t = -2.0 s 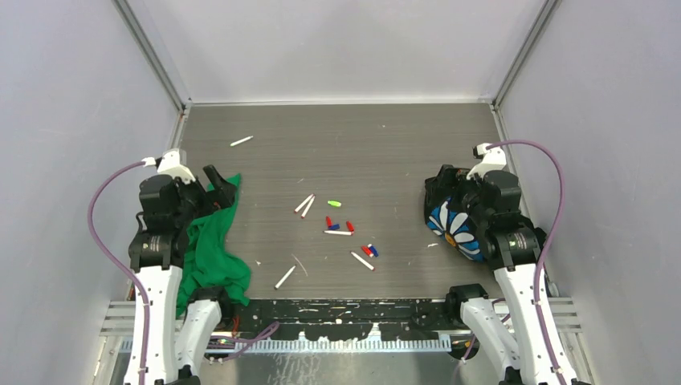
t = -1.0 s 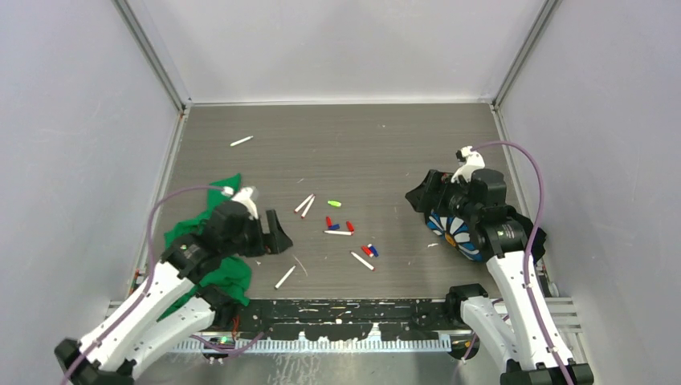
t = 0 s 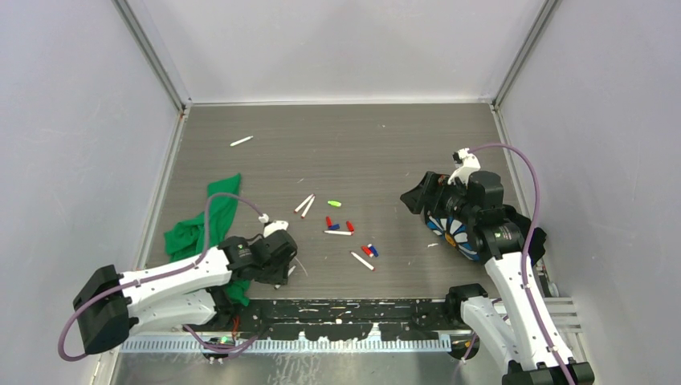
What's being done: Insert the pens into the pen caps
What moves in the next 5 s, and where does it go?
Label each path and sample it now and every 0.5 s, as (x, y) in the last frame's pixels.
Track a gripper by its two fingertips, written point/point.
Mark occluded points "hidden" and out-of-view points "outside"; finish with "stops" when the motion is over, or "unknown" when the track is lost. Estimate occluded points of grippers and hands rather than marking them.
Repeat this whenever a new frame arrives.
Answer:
white pen with blue tip: (284, 278) hidden hidden (316, 251) (340, 250) (345, 251) (345, 253) (344, 251) (343, 246) (330, 226) (316, 206)
robot's left gripper: (274, 277)/(286, 278) (278, 281)/(285, 283) (281, 282)/(284, 283) (309, 263)/(311, 263) (343, 256)/(345, 257) (345, 258)/(346, 258) (345, 257)/(346, 258) (341, 254)/(349, 257) (346, 248)/(351, 250) (349, 247)/(351, 247) (342, 242)/(342, 242)
robot's right gripper: (403, 196)/(427, 197) (402, 196)/(427, 197) (403, 196)/(427, 197) (384, 203)/(402, 206) (347, 224)/(357, 225) (345, 231)/(351, 230) (343, 235)/(346, 235) (345, 232)/(345, 232) (344, 228)/(344, 228) (342, 229)/(343, 229) (347, 233)/(356, 232)

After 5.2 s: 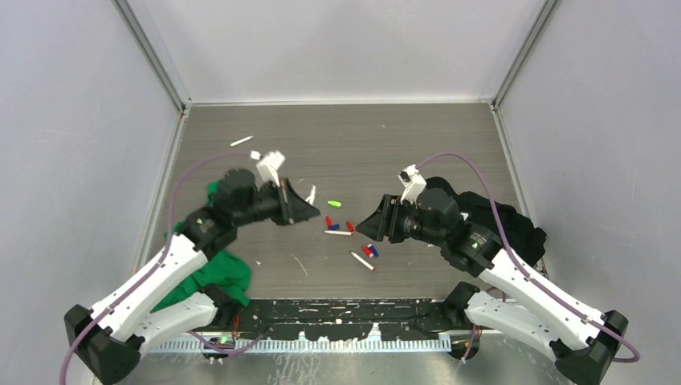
white pen with blue tip: (311, 198) (305, 200) (300, 203) stops
robot's left gripper: (318, 212)/(319, 212) (297, 207)/(297, 207) (302, 216)/(303, 217) stops
robot's right gripper: (357, 227)/(370, 226) (373, 249)/(384, 247) (373, 251)/(384, 248) (367, 249)/(378, 246) (370, 244)/(378, 243) (375, 242)/(385, 240) (379, 241)/(390, 238) (378, 243)/(388, 241) (374, 243)/(382, 241) (371, 241)/(378, 238) (369, 236)/(378, 234)

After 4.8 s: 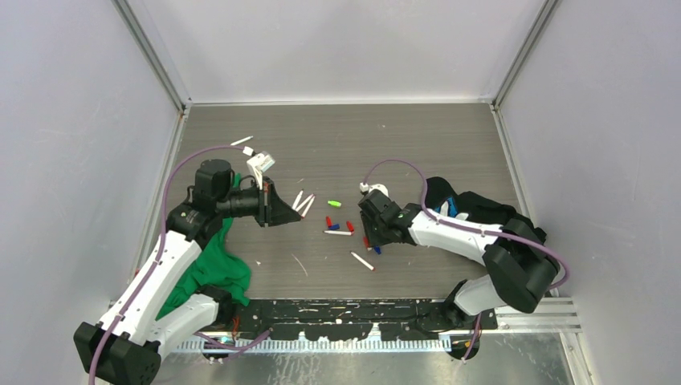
white pen with blue tip: (296, 203) (296, 203) (296, 203) (296, 203) (304, 208) (314, 214) stops
blue pen cap: (377, 248) (377, 248) (377, 248) (377, 248) (367, 229) (355, 205) (346, 197) (338, 192) (333, 192) stops
robot's left gripper: (299, 215)/(300, 216) (299, 215)/(300, 216) (299, 215)/(300, 216) (299, 216)/(300, 216) (299, 216)/(300, 216) (316, 229)/(316, 229) (323, 227)/(323, 228) stops
robot's right gripper: (369, 241)/(378, 238) (373, 242)/(382, 239) (376, 249)/(383, 246) (373, 248)/(380, 246) (375, 245)/(380, 243) (358, 205)/(361, 205) (336, 191)/(337, 190) (334, 188)/(335, 187) (331, 189)/(333, 188) (330, 190)/(331, 190) (326, 193)/(328, 193)

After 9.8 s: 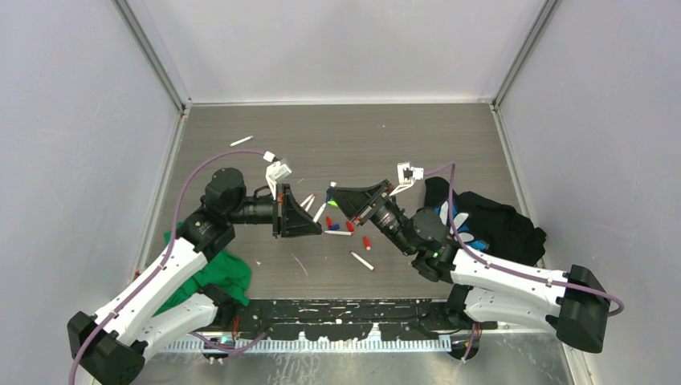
robot's right gripper: (329, 188)/(331, 187) (330, 188)/(332, 187) (330, 188)/(332, 187) (330, 188)/(332, 187) (328, 189)/(330, 188) (328, 192)/(330, 191) (328, 193)/(330, 192) (327, 191)/(329, 190) (327, 186)/(329, 185) (324, 196)/(326, 195) (321, 204)/(323, 203)

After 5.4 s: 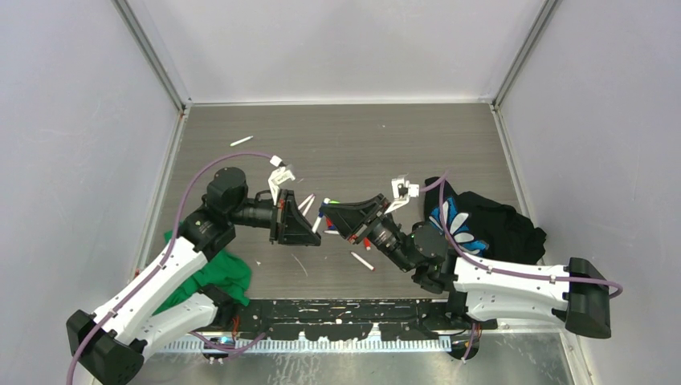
white pen with blue tip: (315, 227) (312, 236) (315, 230) (320, 225) (321, 226) (321, 229) (321, 231) (320, 238) (316, 250) (309, 261) (302, 264)
blue pen cap: (323, 207) (322, 217) (324, 213) (328, 208) (331, 209) (330, 212) (330, 215) (329, 222) (325, 233) (318, 244) (309, 246)
robot's left gripper: (321, 237)/(321, 238) (319, 246)/(318, 247) (321, 251)/(320, 252) (323, 227)/(323, 229) (327, 236)/(327, 237) (328, 238)/(328, 240) (328, 240)/(328, 241) (326, 246)/(326, 248) (323, 256)/(323, 257) (315, 271)/(314, 272) (309, 272)/(308, 273)
robot's right gripper: (318, 211)/(320, 209) (316, 222)/(318, 219) (318, 229)/(321, 225) (333, 250)/(349, 231) (327, 211)/(341, 193) (323, 212)/(331, 201) (326, 208)/(327, 206) (323, 218)/(324, 215) (319, 230)/(320, 226) (310, 246)/(311, 242) (301, 249)/(301, 245)

